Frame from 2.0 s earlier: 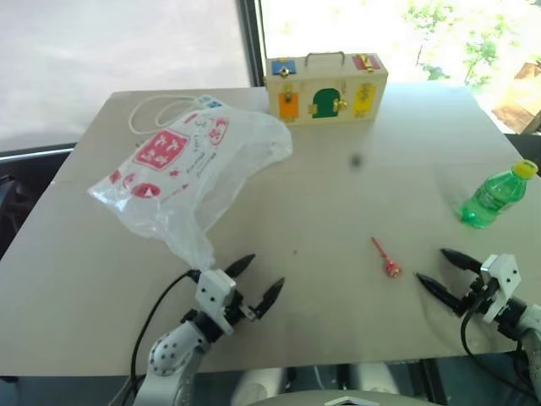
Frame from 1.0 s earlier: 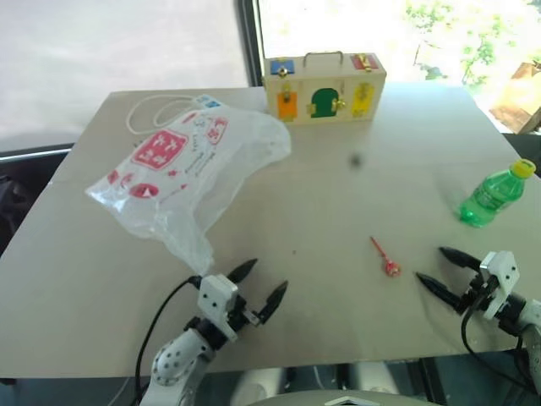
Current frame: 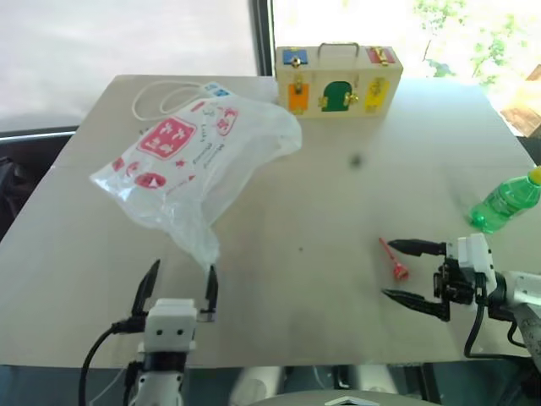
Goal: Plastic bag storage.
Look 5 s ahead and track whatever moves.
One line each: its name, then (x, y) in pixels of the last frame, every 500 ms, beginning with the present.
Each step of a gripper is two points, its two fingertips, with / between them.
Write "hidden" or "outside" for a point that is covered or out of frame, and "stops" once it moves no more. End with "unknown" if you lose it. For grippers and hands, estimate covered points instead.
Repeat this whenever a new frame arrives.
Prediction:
white plastic bag with red print: (196, 165) (193, 166) (194, 166) (194, 165) (194, 164) (194, 162) (206, 164) (227, 180) (246, 203) (244, 196) (253, 196)
red lollipop: (396, 262) (393, 261) (394, 261) (394, 261) (394, 261) (392, 256) (355, 227) (304, 190) hidden hidden hidden
green bottle with yellow cap: (506, 201) (502, 199) (503, 199) (502, 199) (503, 199) (500, 197) (497, 195) (489, 189) (483, 185) (484, 182) (495, 189)
left gripper: (159, 259)/(212, 264) (179, 243)/(231, 244) (175, 242)/(224, 245) (208, 244)/(211, 244) (208, 239)/(211, 239) (225, 230)/(228, 230) (258, 224)/(262, 227) (300, 248)/(304, 253) (315, 302)/(318, 307) (298, 263)/(301, 267) (297, 254)/(300, 257)
right gripper: (381, 290)/(386, 243) (377, 288)/(383, 241) (375, 285)/(382, 240) (371, 282)/(380, 238) (374, 271)/(388, 239) (390, 273)/(396, 257) (352, 241)/(359, 230) (297, 201)/(302, 187) (277, 195)/(282, 172) (353, 223)/(361, 185) (480, 150)/(496, 148)

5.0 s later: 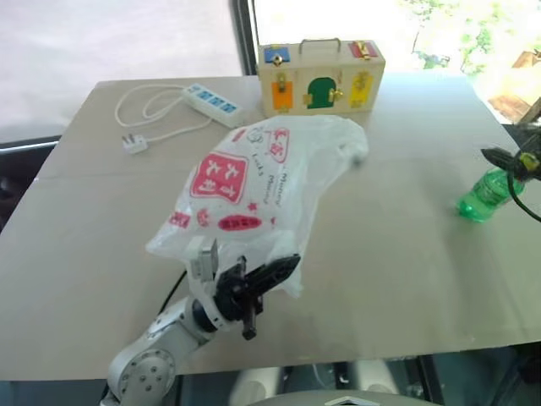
white plastic bag with red print: (253, 196) (253, 196) (246, 196) (240, 193) (225, 190) (218, 196) (213, 206) (210, 210) (213, 208) (220, 203) (245, 168)
green bottle with yellow cap: (495, 189) (486, 189) (470, 188) (333, 165) (279, 162) (254, 179) (236, 204) (228, 213) (229, 214) (230, 215) (239, 212)
left gripper: (297, 254)/(300, 257) (298, 255)/(302, 259) (299, 255)/(303, 258) (298, 256)/(301, 259) (294, 250)/(298, 254) (293, 246)/(296, 250) (293, 246)/(297, 249) (292, 244)/(295, 248) (293, 244)/(296, 248) (291, 246)/(294, 250) (290, 208)/(293, 212)
right gripper: (480, 150)/(496, 148) (473, 167)/(487, 166) (456, 166)/(470, 165) (328, 135)/(342, 133) (275, 127)/(288, 124) (259, 136)/(273, 133) (257, 154)/(272, 152) (277, 171)/(298, 153) (256, 171)/(273, 151) (267, 129)/(272, 125) (323, 90)/(327, 88)

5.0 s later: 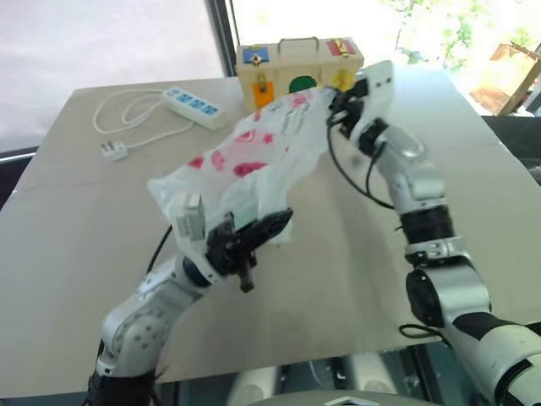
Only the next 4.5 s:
white plastic bag with red print: (245, 168) (276, 162) (263, 153) (260, 154) (270, 144) (304, 63) (303, 97) (303, 114) (314, 113) (323, 114)
green bottle with yellow cap: (239, 212) (256, 210) (256, 206) (256, 206) (255, 201) (318, 154) (317, 192) (316, 200) (321, 200) (326, 201)
left gripper: (290, 208)/(293, 212) (254, 139)/(258, 141) (211, 116)/(214, 119) (210, 121)/(213, 123) (211, 106)/(214, 108) (106, 0)/(111, 0) (148, 0)/(154, 0) (175, 47)/(180, 51) (202, 203)/(221, 209) (208, 258)/(238, 268)
right gripper: (323, 90)/(327, 88) (372, 100)/(380, 90) (324, 149)/(331, 147) (326, 136)/(331, 135) (351, 118)/(355, 118) (438, 0)/(444, 0) (429, 0)/(435, 0) (381, 106)/(394, 105) (397, 202)/(411, 187) (403, 250)/(423, 228)

